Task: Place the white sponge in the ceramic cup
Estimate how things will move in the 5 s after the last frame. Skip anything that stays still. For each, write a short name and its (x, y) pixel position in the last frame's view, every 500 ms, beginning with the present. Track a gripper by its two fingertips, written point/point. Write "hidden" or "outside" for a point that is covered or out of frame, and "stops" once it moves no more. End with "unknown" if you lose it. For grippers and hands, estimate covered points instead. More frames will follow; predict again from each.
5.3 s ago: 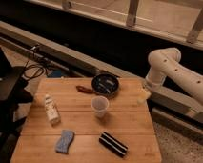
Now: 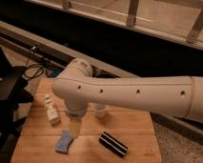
robot's right gripper: (74, 137)/(79, 109) (70, 141)/(74, 112) (67, 143)/(71, 114) (66, 142)/(70, 114) (64, 141)/(66, 116) (67, 137)/(69, 114) (61, 144)/(64, 120) (60, 147)/(62, 123) (58, 149)/(61, 125) (57, 151)/(60, 128) (58, 153)/(62, 130)

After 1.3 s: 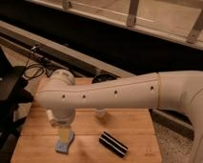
blue-gray sponge: (65, 141) (65, 141) (65, 141) (65, 141) (65, 141) (65, 141) (65, 141) (65, 141) (65, 141) (65, 143) (65, 149)
robot's right gripper: (66, 143)/(69, 115) (66, 143)/(70, 116) (64, 138)/(67, 115) (64, 142)/(66, 118) (60, 146)/(63, 122) (59, 149)/(62, 124) (58, 150)/(61, 126) (57, 152)/(61, 130) (62, 151)/(66, 129) (60, 150)/(64, 131) (63, 144)/(65, 136)

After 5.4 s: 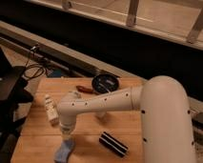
blue-gray sponge: (64, 152) (65, 152) (65, 152) (65, 151) (65, 152) (65, 152) (65, 150) (65, 156) (62, 151) (61, 134) (64, 120)
robot's right gripper: (65, 140)/(65, 139) (61, 137)/(62, 135) (56, 143)/(58, 126) (57, 150)/(59, 127) (59, 154)/(62, 132) (60, 161)/(65, 140) (62, 155)/(64, 145) (64, 150)/(64, 149) (59, 143)/(60, 141) (55, 121)/(56, 117) (60, 113)/(60, 112)

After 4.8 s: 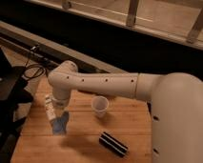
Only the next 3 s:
blue-gray sponge: (60, 123) (69, 117) (77, 110) (85, 104) (93, 97) (93, 103) (94, 100)
robot's right gripper: (58, 115)/(58, 113) (65, 105)/(65, 104) (73, 96)/(74, 95) (85, 90)/(85, 88) (97, 89)/(97, 87) (96, 93)/(96, 92) (97, 89)/(97, 88)

